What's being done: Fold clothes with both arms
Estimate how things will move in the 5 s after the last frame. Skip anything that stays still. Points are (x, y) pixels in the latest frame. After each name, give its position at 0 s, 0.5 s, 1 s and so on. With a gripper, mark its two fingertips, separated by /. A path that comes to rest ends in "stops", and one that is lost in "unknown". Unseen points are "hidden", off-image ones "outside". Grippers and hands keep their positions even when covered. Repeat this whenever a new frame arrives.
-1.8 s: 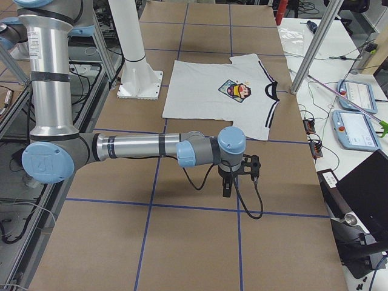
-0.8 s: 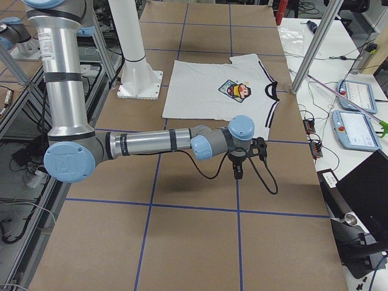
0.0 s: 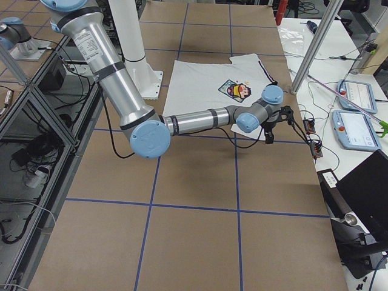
robot's left gripper: outside outside outside outside outside outside outside outside outside outside (233, 8)/(230, 11)
robot's right gripper: (265, 127)/(268, 141) (271, 127)/(271, 140) (269, 132)/(268, 145) (269, 132)/(268, 143) (268, 135)/(267, 144) (268, 137)/(268, 138) (264, 115)/(264, 115) (265, 104)/(265, 104) (270, 106)/(270, 107) (269, 94)/(267, 103) (260, 91)/(257, 105)

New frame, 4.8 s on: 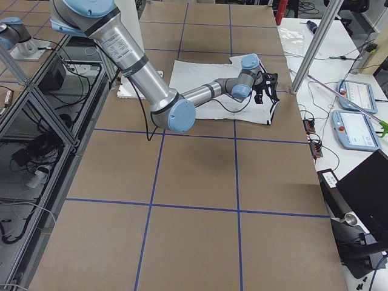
robot's left gripper: outside/(226, 3) (237, 22)/(236, 24) (245, 37)/(245, 40) (252, 49)/(253, 52) (253, 53)/(254, 56) (253, 55)/(253, 57) (257, 54)/(257, 54) (257, 56)/(257, 56) (257, 66)/(257, 66) (258, 70)/(258, 70) (254, 66)/(255, 68)
robot's right gripper: (265, 90)/(262, 103) (252, 93)/(248, 108) (247, 97)/(243, 113) (247, 98)/(243, 114) (246, 100)/(242, 116) (246, 101)/(243, 117) (247, 103)/(244, 119) (248, 107)/(245, 123) (249, 108)/(246, 124) (250, 109)/(247, 125) (248, 103)/(244, 118)

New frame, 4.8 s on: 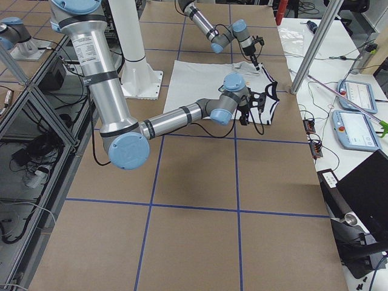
robot's left gripper: (257, 69)/(258, 70) (242, 60)/(242, 61) (224, 50)/(223, 51) (217, 45)/(216, 46) (216, 44)/(215, 45) (216, 45)/(215, 46) (216, 45)/(215, 46) (216, 45)/(215, 46) (216, 45)/(215, 47) (214, 46)/(214, 47) (196, 51)/(197, 52)
robot's right gripper: (251, 106)/(248, 122) (233, 98)/(229, 111) (198, 89)/(191, 101) (176, 94)/(167, 104) (174, 103)/(164, 111) (173, 107)/(163, 115) (172, 110)/(162, 118) (170, 112)/(162, 119) (166, 116)/(163, 117) (164, 113)/(164, 114) (165, 110)/(165, 110)

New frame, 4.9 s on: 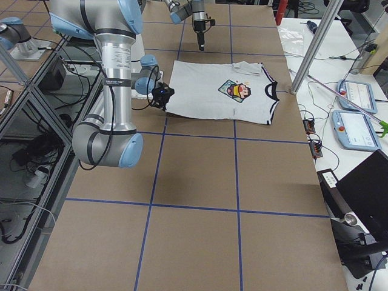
robot's left gripper: (199, 51)/(200, 52) (182, 54)/(184, 56) (177, 58)/(180, 61) (174, 60)/(177, 63) (173, 61)/(176, 64) (175, 63)/(175, 63) (173, 55)/(173, 55) (171, 48)/(171, 48) (171, 43)/(171, 43) (187, 40)/(187, 40) (215, 44)/(215, 44)
robot's right gripper: (165, 110)/(165, 111) (165, 107)/(165, 108) (165, 107)/(165, 108) (165, 107)/(165, 107) (166, 107)/(166, 107) (167, 106)/(167, 107) (166, 102)/(166, 102) (161, 96)/(161, 97) (161, 89)/(160, 90) (177, 87)/(177, 88) (208, 89)/(208, 89)

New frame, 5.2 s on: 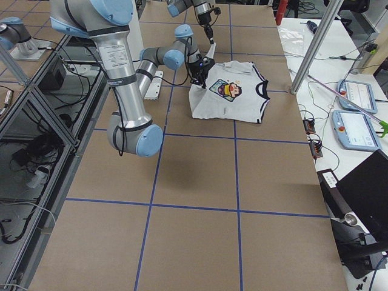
white cartoon-print T-shirt: (227, 90) (232, 91) (237, 91) stops
robot's left gripper: (222, 44)/(222, 44) (234, 44)/(234, 44) (242, 47)/(242, 47) (247, 54)/(247, 54) (249, 54)/(249, 54) (249, 55)/(249, 55) (250, 53)/(251, 54) stops
robot's right gripper: (220, 91)/(220, 92) (239, 95)/(239, 95) (253, 101)/(253, 101) (259, 110)/(259, 110) (263, 111)/(263, 112) (261, 111)/(261, 112) (261, 107)/(259, 110) (246, 96)/(238, 107) (227, 102)/(218, 113) (221, 110)/(212, 121) (220, 113)/(214, 119)

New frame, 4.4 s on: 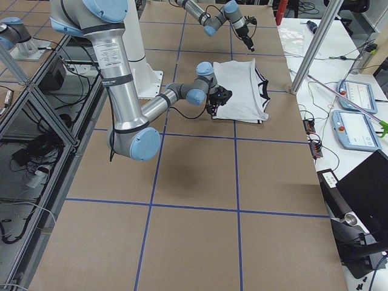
white cartoon-print T-shirt: (238, 92) (237, 91) (235, 90) (234, 90) (220, 94) (205, 98) (191, 102) stops
robot's left gripper: (250, 50)/(253, 52) (250, 50)/(253, 52) (250, 50)/(253, 52) (250, 49)/(252, 51) (244, 47)/(246, 48) (227, 47)/(230, 46) (207, 54)/(211, 55) (197, 62)/(201, 65) (197, 65)/(201, 68) (199, 67)/(203, 70) (201, 69)/(204, 70)
robot's right gripper: (222, 109)/(213, 119) (220, 112)/(213, 120) (217, 113)/(217, 114) (203, 99)/(203, 100) (173, 87)/(172, 88) (156, 84)/(154, 85) (181, 77)/(171, 84) (202, 82)/(192, 91) (205, 84)/(195, 94) (204, 85)/(194, 95) (204, 87)/(194, 96)

